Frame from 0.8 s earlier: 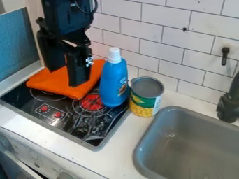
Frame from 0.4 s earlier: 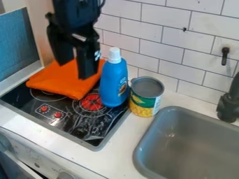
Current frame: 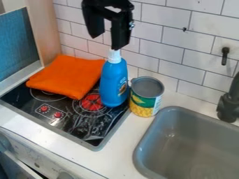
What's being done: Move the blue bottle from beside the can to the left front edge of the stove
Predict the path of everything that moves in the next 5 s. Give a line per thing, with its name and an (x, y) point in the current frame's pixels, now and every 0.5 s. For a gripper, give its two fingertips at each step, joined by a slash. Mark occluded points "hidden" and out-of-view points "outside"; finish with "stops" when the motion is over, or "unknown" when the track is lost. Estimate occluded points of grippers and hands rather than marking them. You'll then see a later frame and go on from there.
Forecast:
blue bottle with white cap: (114, 80) (114, 80) (114, 80) (114, 80) (114, 80) (109, 79) (86, 71) (69, 73) (59, 73) (46, 74) (29, 83)
black robot gripper: (97, 36)/(119, 48) (107, 41)/(129, 52) (106, 45)/(127, 55) (102, 47)/(123, 56) (104, 52)/(120, 58) (102, 54)/(114, 58) (77, 43)/(91, 49) (59, 44)/(75, 49) (47, 48)/(64, 51) (35, 50)/(53, 50) (19, 58)/(38, 55)

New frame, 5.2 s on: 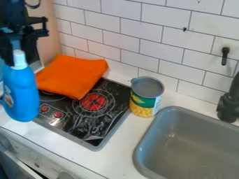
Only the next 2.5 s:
blue bottle with white cap: (21, 89) (23, 95) (17, 95) (11, 98) (12, 101) (12, 104)
black robot gripper: (10, 65)/(29, 61) (12, 76)/(29, 70) (7, 75)/(22, 69) (0, 76)/(15, 71) (1, 80)/(16, 74) (1, 84)/(18, 77)

